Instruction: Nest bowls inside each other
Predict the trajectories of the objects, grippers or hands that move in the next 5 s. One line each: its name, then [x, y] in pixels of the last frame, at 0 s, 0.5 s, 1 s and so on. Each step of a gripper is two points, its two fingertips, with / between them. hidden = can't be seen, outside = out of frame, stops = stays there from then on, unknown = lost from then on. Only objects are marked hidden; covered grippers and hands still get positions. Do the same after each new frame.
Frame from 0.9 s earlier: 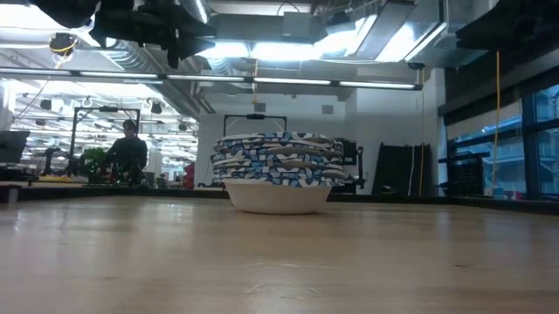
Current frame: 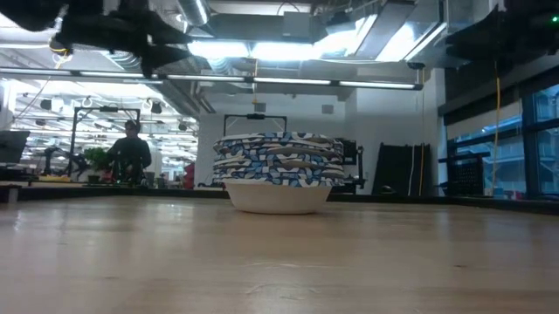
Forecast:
robot's left gripper: [194, 55]/[195, 42] [167, 74]/[167, 59] [159, 94]/[158, 77] [161, 92]/[160, 75] [154, 107]/[156, 93] [158, 121]/[159, 106] [156, 131]/[157, 115] stops
robot's right gripper: [451, 40]/[452, 50] [444, 54]/[445, 64] [444, 68]/[444, 79] [435, 82]/[435, 94] [435, 82]/[433, 94] [435, 82]/[433, 94] [437, 99]/[436, 112] [438, 105]/[437, 117] stops

